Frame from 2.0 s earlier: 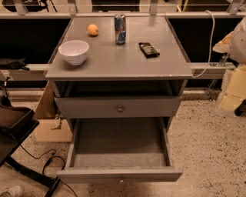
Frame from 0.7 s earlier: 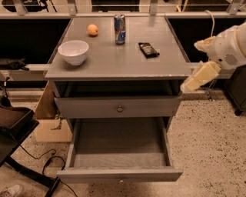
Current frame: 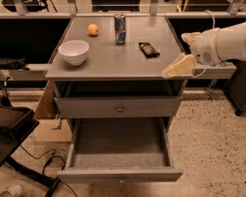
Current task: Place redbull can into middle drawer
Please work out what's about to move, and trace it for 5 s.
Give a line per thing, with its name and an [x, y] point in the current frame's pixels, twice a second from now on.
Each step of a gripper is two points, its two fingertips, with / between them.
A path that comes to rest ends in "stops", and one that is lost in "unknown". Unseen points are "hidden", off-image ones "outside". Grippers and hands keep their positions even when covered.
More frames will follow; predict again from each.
blue and silver Red Bull can: [120, 29] [120, 29] [120, 29] [120, 29] [120, 29] [120, 29] [120, 29] [119, 29] [117, 29] [117, 29] [122, 24]
robot gripper with yellow fingers: [163, 75]/[182, 36] [158, 69]/[177, 32] [147, 57]/[168, 26] [133, 40]/[155, 16] [119, 29]/[141, 11] [111, 26]/[133, 11] [104, 24]/[125, 10] [103, 27]/[119, 15] [107, 27]/[114, 20] [108, 26]/[114, 21] [113, 20]/[118, 15]

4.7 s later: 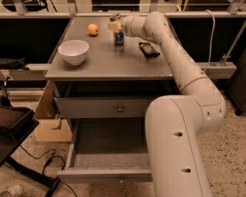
blue and silver Red Bull can: [117, 29] [124, 21] [133, 17] [146, 25] [163, 54] [163, 59] [159, 76] [143, 104] [136, 116] [136, 119] [126, 124]
robot gripper with yellow fingers: [108, 26]/[114, 21] [115, 17]/[121, 12] [123, 11]/[130, 5] [135, 18]/[143, 11] [152, 52]/[161, 40] [152, 58]/[162, 46] [149, 76]/[158, 63] [134, 104]/[141, 92] [127, 117]/[133, 105] [128, 119]/[134, 108] [118, 125]/[124, 114]

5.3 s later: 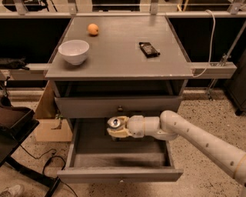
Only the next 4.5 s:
blue and silver Red Bull can: [116, 129] [105, 136] [100, 142] [100, 146] stops
robot gripper with yellow fingers: [108, 131]/[113, 119] [97, 138]/[102, 127] [93, 145]/[97, 134] [93, 148]/[97, 137] [93, 149]/[97, 138] [93, 153]/[98, 136] [96, 162]/[100, 130] [100, 167]/[101, 133] [113, 180]/[105, 141] [125, 193]/[109, 149]

